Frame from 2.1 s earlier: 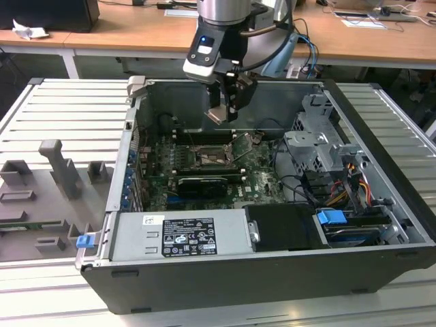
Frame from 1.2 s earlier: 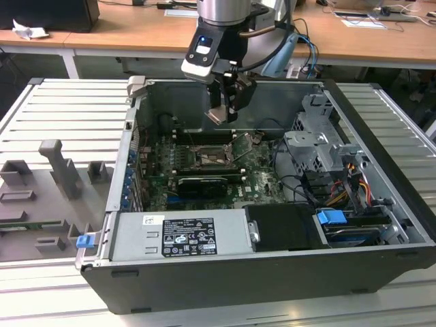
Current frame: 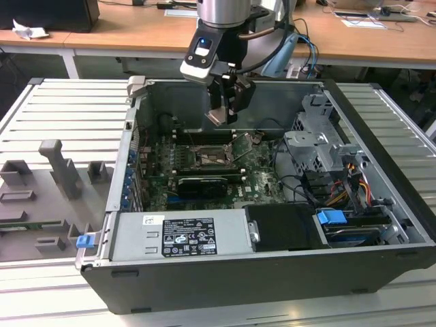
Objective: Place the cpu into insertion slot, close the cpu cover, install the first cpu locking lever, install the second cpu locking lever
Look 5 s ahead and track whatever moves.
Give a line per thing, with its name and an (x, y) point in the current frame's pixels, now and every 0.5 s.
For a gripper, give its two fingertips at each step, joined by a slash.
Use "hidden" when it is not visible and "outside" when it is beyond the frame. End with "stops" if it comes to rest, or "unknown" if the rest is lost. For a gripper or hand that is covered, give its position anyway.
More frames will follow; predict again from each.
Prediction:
square silver CPU chip: (221, 115) (221, 116) (221, 117) (221, 117) (221, 119) (221, 120) (221, 121) (221, 123) (221, 124) stops
gripper: (230, 133)/(217, 120) (230, 134)/(217, 121) (230, 134)/(218, 121) (230, 135)/(218, 122) (229, 137)/(219, 123) (229, 139)/(220, 125) (228, 140)/(220, 125) (228, 141)/(221, 126) (228, 142)/(221, 127) stops

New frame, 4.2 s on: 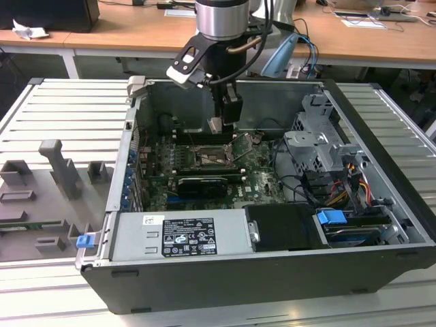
square silver CPU chip: (221, 124) (221, 126) (221, 127) (221, 129) (221, 131) (221, 134) (221, 135) (220, 137) (220, 138) (219, 144) (217, 147)
gripper: (228, 143)/(221, 128) (227, 143)/(222, 129) (226, 145)/(223, 130) (225, 147)/(224, 132) (224, 150)/(223, 135) (224, 152)/(222, 137) (224, 153)/(222, 138) (223, 155)/(222, 140) (223, 156)/(221, 141) (222, 159)/(219, 145) (219, 163)/(217, 149)

